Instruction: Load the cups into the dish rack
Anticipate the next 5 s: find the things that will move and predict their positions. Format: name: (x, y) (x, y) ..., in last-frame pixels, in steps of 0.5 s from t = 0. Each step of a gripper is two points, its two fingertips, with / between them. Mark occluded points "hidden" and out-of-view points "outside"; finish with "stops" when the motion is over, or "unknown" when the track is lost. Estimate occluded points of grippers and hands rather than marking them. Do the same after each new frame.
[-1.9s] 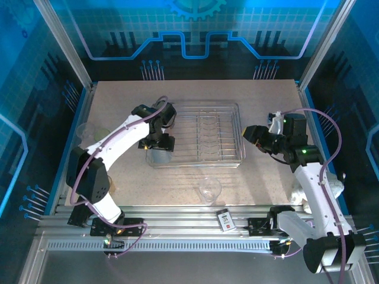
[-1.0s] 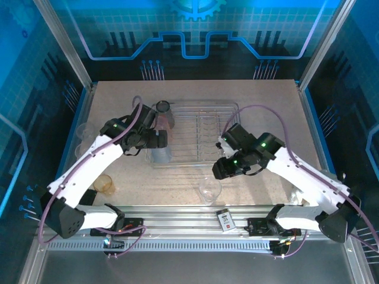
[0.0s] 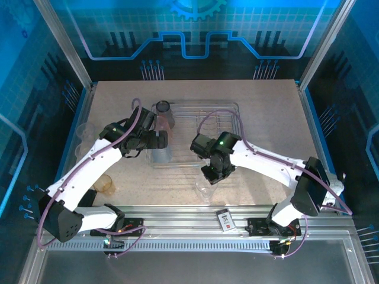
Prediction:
tall clear plastic cup: (206, 188) (197, 179) (194, 154) (193, 136) (192, 133) (190, 132) (182, 130) (169, 128) (170, 131) (171, 133) (173, 130)
robot's left gripper: (139, 140)/(162, 139) (137, 138)/(160, 137) (148, 128)/(167, 128) (167, 125)/(179, 128) (178, 130)/(182, 134) (180, 131)/(182, 133) (166, 130)/(175, 131) (157, 130)/(169, 129) (157, 133)/(170, 133) (156, 134)/(170, 134) (157, 131)/(171, 131)
robot's right gripper: (215, 180)/(217, 179) (204, 176)/(204, 176) (214, 149)/(214, 149) (212, 135)/(212, 135) (209, 133)/(209, 133) (206, 131)/(206, 132) (220, 128)/(226, 129) (243, 148)/(251, 148) (243, 154)/(249, 154) (243, 156)/(244, 156) (241, 159)/(241, 159)

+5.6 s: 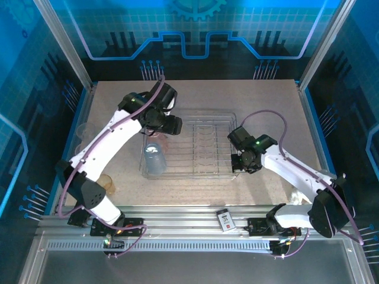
tall clear plastic cup: (175, 125) (181, 125) (182, 126) (183, 128) stops
robot's left gripper: (161, 126)/(176, 129) (168, 124)/(182, 129) (171, 124)/(184, 130) (174, 125)/(187, 131) (174, 124)/(186, 130) (174, 123)/(190, 131) (175, 119)/(194, 127) (165, 108)/(186, 117) (118, 107)/(141, 108) (92, 105)/(114, 101) (85, 117)/(104, 110)
robot's right gripper: (240, 168)/(241, 168) (240, 172)/(245, 171) (248, 165)/(256, 165) (253, 164)/(262, 163) (254, 164)/(263, 163) (256, 163)/(265, 163) (256, 163)/(265, 163) (260, 160)/(270, 160) (260, 154)/(279, 155) (253, 150)/(271, 150) (252, 149)/(268, 148)

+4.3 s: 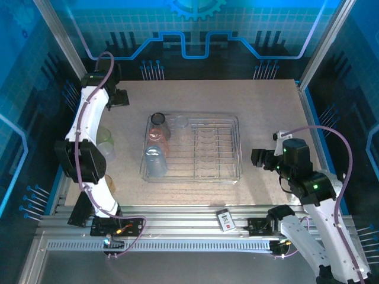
clear faceted cup: hidden hidden hidden hidden hidden hidden (90, 121) (108, 94) (160, 87) (184, 98) (192, 102)
robot's left gripper: (97, 106)/(120, 103) (87, 113)/(107, 107) (85, 119)/(101, 112) (89, 128)/(102, 122) (91, 129)/(100, 125) (94, 126)/(95, 126) (87, 116)/(88, 116) (110, 87)/(111, 87) (158, 82)/(159, 82) (181, 94)/(181, 93) (187, 98)/(187, 98)
robot's right gripper: (255, 151)/(274, 151) (253, 149)/(270, 149) (251, 149)/(266, 149) (249, 148)/(264, 148) (250, 148)/(264, 148) (251, 149)/(264, 148) (252, 147)/(265, 147) (253, 132)/(269, 132) (234, 115)/(247, 115) (211, 110)/(221, 108) (200, 105)/(206, 102)

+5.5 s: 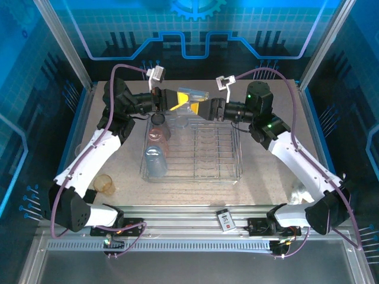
clear faceted cup: (192, 102) (194, 103) (196, 108) (188, 125) (183, 138) (182, 142) stops
robot's left gripper: (188, 98)/(188, 97) (188, 100)/(187, 98) (165, 109)/(178, 104) (107, 131)/(131, 124) (103, 137)/(126, 128) (102, 139)/(125, 130) (102, 141)/(125, 132) (103, 141)/(126, 133) (100, 142)/(123, 133) (101, 144)/(124, 135) (101, 145)/(124, 137)
robot's right gripper: (192, 107)/(198, 106) (193, 107)/(199, 106) (197, 109)/(208, 108) (184, 129)/(197, 121) (180, 144)/(192, 134) (180, 150)/(191, 140) (178, 152)/(189, 143) (182, 151)/(193, 142) (180, 149)/(191, 141) (179, 150)/(191, 141) (178, 151)/(192, 140)

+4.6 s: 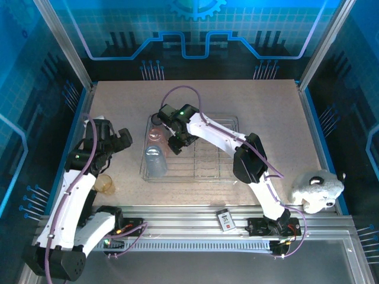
clear faceted cup: hidden hidden hidden hidden (87, 153) (87, 153) (87, 153) (87, 153) (83, 153) (83, 146) (98, 123)
robot's left gripper: (101, 144)/(124, 135) (101, 146)/(124, 137) (97, 145)/(121, 137) (84, 142)/(108, 134) (67, 149)/(84, 139) (74, 157)/(83, 143) (78, 152)/(80, 141) (83, 151)/(83, 143) (86, 148)/(86, 145) (83, 142)/(84, 140) (92, 116)/(93, 114)
robot's right gripper: (179, 150)/(191, 140) (178, 151)/(192, 140) (177, 151)/(191, 140) (184, 142)/(200, 131) (211, 146)/(227, 137) (212, 150)/(227, 142) (209, 155)/(225, 149) (207, 156)/(222, 149) (207, 155)/(223, 148) (208, 154)/(224, 147) (216, 136)/(235, 131)

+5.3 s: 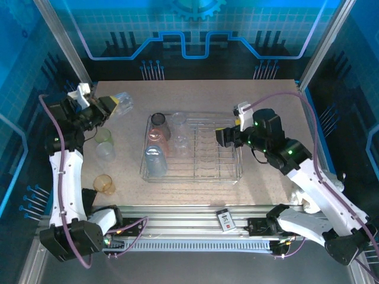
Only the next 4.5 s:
clear faceted cup: (118, 105) (149, 100) (172, 114) (184, 121) (186, 122) (184, 125) (184, 127) (187, 125) (189, 137) (188, 151)
robot's left gripper: (116, 101)/(117, 100) (146, 97)/(146, 97) (174, 113)/(174, 112) (181, 119)/(180, 118) (183, 120)/(182, 120) (183, 120)/(182, 120) (181, 120)/(182, 119) (126, 116)/(145, 112) (112, 122)/(135, 118) (112, 121)/(134, 117)
robot's right gripper: (218, 130)/(235, 123) (211, 129)/(227, 115) (196, 129)/(210, 108) (188, 134)/(198, 108) (188, 133)/(194, 113) (187, 131)/(192, 114) (186, 135)/(191, 119) (189, 125)/(198, 115) (186, 139)/(198, 133) (181, 156)/(194, 150)

